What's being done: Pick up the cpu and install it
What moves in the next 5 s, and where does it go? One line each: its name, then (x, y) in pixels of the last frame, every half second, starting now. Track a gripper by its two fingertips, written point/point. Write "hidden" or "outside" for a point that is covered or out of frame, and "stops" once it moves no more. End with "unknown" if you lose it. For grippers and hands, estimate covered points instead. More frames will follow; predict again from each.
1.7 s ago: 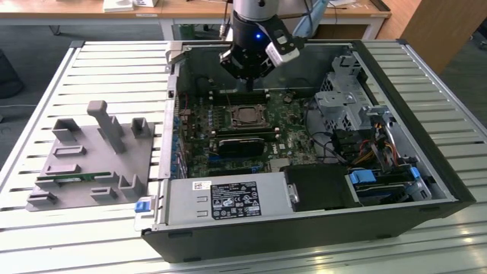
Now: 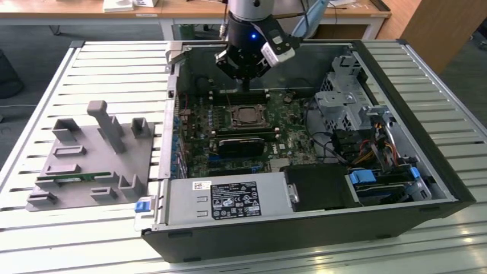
gripper: (244, 94)/(244, 94) (243, 94)/(243, 94) (241, 94)/(241, 94) (239, 94)/(239, 94) (237, 94)/(236, 94) (234, 94)/(234, 94) (232, 94)/(231, 94) (229, 95)/(228, 95) (226, 95)/(226, 95) stops

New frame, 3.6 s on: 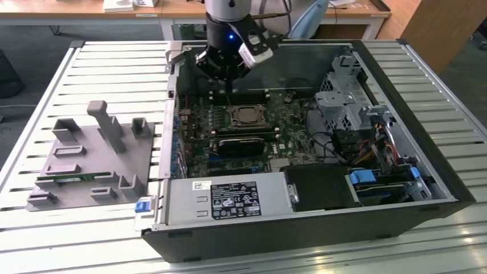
gripper: (228, 95)/(228, 95) (226, 95)/(226, 95) (225, 95)/(225, 95) (225, 96)/(225, 96) (224, 97)/(224, 97) (223, 97)/(223, 97) (221, 97)/(221, 97) (219, 98)/(219, 98) (219, 98)/(219, 98) stops

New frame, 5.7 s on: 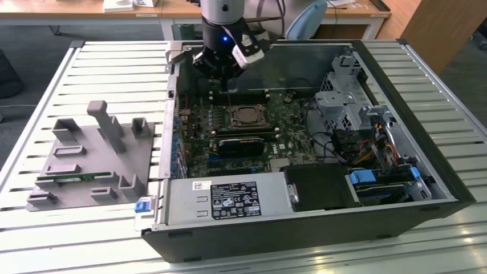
metal CPU socket lever: (229, 99) (230, 98) (232, 98) (235, 98) (238, 99) (241, 99) stops
gripper: (223, 93)/(223, 93) (226, 93)/(226, 93) (230, 93)/(230, 93) (234, 93)/(234, 93) (237, 93)/(237, 93) (240, 92)/(240, 92) (240, 94)/(240, 94) (241, 96)/(241, 96) (243, 97)/(243, 97) stops

